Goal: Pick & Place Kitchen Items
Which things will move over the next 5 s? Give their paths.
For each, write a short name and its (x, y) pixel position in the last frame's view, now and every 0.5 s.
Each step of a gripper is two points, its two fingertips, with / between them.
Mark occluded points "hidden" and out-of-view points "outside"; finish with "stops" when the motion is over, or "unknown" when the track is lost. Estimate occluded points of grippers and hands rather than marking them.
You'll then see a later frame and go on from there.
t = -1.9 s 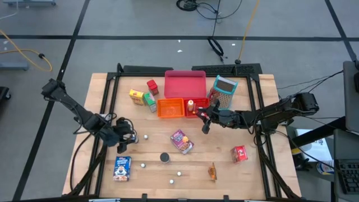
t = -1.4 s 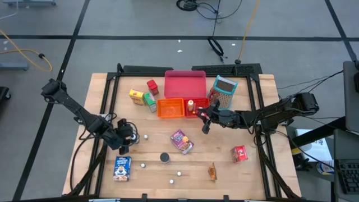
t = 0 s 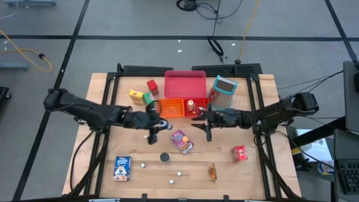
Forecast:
dark bottle with white cap: (166, 126) (183, 125) (193, 123) (193, 118) (194, 113) (200, 107) (200, 107) (200, 108) (200, 110) stops
robot's left gripper: (168, 122)/(169, 127) (186, 122)/(186, 127) (196, 121)/(196, 127) (194, 119)/(194, 125) (183, 111)/(184, 118) (175, 112)/(177, 119) (177, 114)/(179, 120) (177, 118)/(178, 124) (177, 119)/(178, 126) (177, 119)/(178, 126) (175, 121)/(176, 128)
robot's right gripper: (191, 124)/(191, 120) (190, 127)/(190, 120) (190, 127)/(190, 121) (189, 125)/(190, 121) (189, 117)/(190, 114) (196, 107)/(197, 104) (195, 110)/(196, 107) (196, 107)/(198, 105) (195, 108)/(199, 104) (194, 106)/(199, 101) (195, 110)/(199, 104)

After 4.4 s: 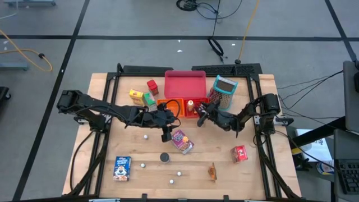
small white-capped vial: (146, 137) hidden hidden hidden hidden hidden (146, 135) (155, 130) (164, 125) (170, 121) (174, 120)
robot's left gripper: (177, 119)/(178, 126) (177, 120)/(178, 126) (165, 127)/(165, 134) (154, 131)/(156, 138) (147, 133)/(149, 139) (146, 135)/(148, 140) (147, 135)/(148, 136) (153, 134)/(153, 135) (167, 126)/(167, 128) (172, 120)/(172, 122) (174, 119)/(174, 121)
robot's right gripper: (194, 106)/(199, 102) (195, 108)/(199, 102) (197, 117)/(200, 110) (197, 119)/(200, 112) (197, 119)/(200, 112) (197, 119)/(200, 112) (197, 119)/(200, 112) (197, 119)/(200, 113) (195, 123)/(197, 117) (189, 125)/(190, 118) (181, 126)/(182, 119)

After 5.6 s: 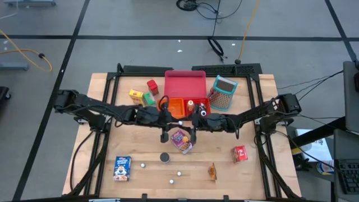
small white-capped vial: (181, 123) (181, 122) (181, 117) (187, 108) (191, 106) (196, 104) (198, 103) stops
robot's left gripper: (181, 122)/(181, 124) (181, 122)/(181, 124) (177, 115)/(177, 120) (168, 113)/(169, 119) (170, 112)/(172, 118) (170, 112)/(172, 118) (170, 113)/(172, 119) stops
robot's right gripper: (177, 125)/(178, 119) (178, 123)/(178, 121) (179, 118)/(179, 116) (186, 109)/(187, 107) (197, 103)/(198, 102) (196, 101)/(198, 99) (195, 102)/(198, 98) (192, 120)/(193, 116) (192, 139)/(192, 133) (200, 163)/(198, 158) (211, 174)/(209, 168)

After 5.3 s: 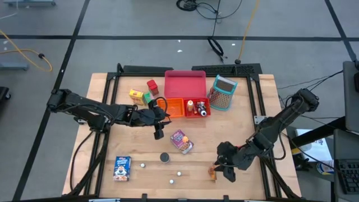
robot's right gripper: (215, 170)/(215, 165) (213, 170)/(215, 166) (213, 169)/(216, 165) (215, 168)/(216, 166) (216, 167)/(217, 165) (215, 167)/(216, 165) (216, 168)/(217, 166) (215, 166)/(216, 165) (210, 174)/(210, 174) (213, 177)/(213, 177) (228, 167)/(228, 167)

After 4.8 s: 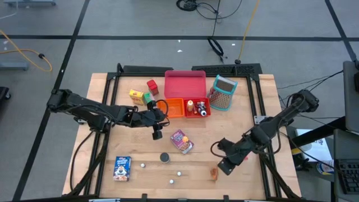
orange snack pouch: (214, 172) (214, 172) (214, 172) (215, 173) (216, 172) (212, 164) (201, 146) (190, 127) (182, 112) (178, 107) (178, 106)
robot's right gripper: (224, 170)/(224, 170) (223, 166)/(225, 164) (217, 167)/(220, 164) (214, 170)/(217, 169) (218, 171)/(219, 171) (216, 165)/(216, 165) (204, 145)/(204, 145) (191, 125)/(191, 125) (183, 107)/(183, 107) (179, 102)/(179, 102) (179, 102)/(179, 102)

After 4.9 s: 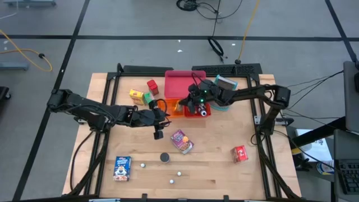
robot's right gripper: (178, 102)/(178, 102) (179, 101)/(180, 100) (177, 102)/(177, 99) (195, 132)/(194, 129) (212, 149)/(212, 145) (224, 164)/(226, 162) (241, 171)/(246, 170) (242, 169)/(247, 167) (237, 173)/(241, 172) (235, 180)/(240, 180) (236, 178)/(241, 178)

